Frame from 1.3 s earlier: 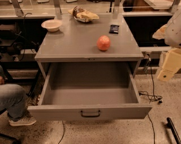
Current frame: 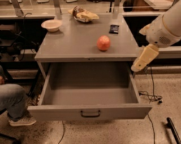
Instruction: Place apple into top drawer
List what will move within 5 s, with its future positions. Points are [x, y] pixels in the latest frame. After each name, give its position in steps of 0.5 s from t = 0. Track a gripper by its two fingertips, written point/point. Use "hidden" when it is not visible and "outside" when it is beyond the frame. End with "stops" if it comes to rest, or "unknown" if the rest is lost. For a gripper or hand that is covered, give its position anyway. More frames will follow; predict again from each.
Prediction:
robot gripper: [134, 69]/[140, 32] [130, 65]/[139, 30] [125, 61]/[138, 28] [120, 57]/[135, 27] [111, 51]/[128, 26] [103, 46]/[120, 26] [98, 47]/[114, 27] [96, 48]/[112, 29] [96, 50]/[112, 32] [97, 48]/[110, 34] [98, 47]/[109, 35]

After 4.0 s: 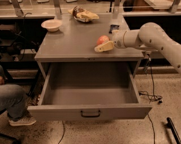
red apple: [104, 43] [104, 43] [104, 43] [106, 42] [110, 45] [112, 49] [111, 52] [108, 66] [105, 76] [103, 81] [98, 81]
robot gripper: [96, 50]/[112, 32] [97, 48]/[110, 34] [98, 47]/[109, 35] [100, 47]/[109, 36] [104, 50]/[113, 37] [107, 55]/[114, 40] [106, 59]/[113, 44] [103, 73]/[110, 59] [100, 82]/[108, 69] [98, 86]/[106, 75] [93, 86]/[101, 75]

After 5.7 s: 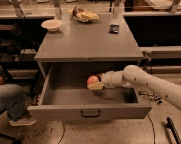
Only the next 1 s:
robot gripper: [88, 87]/[96, 75] [90, 92]/[103, 72] [97, 93]/[114, 70]

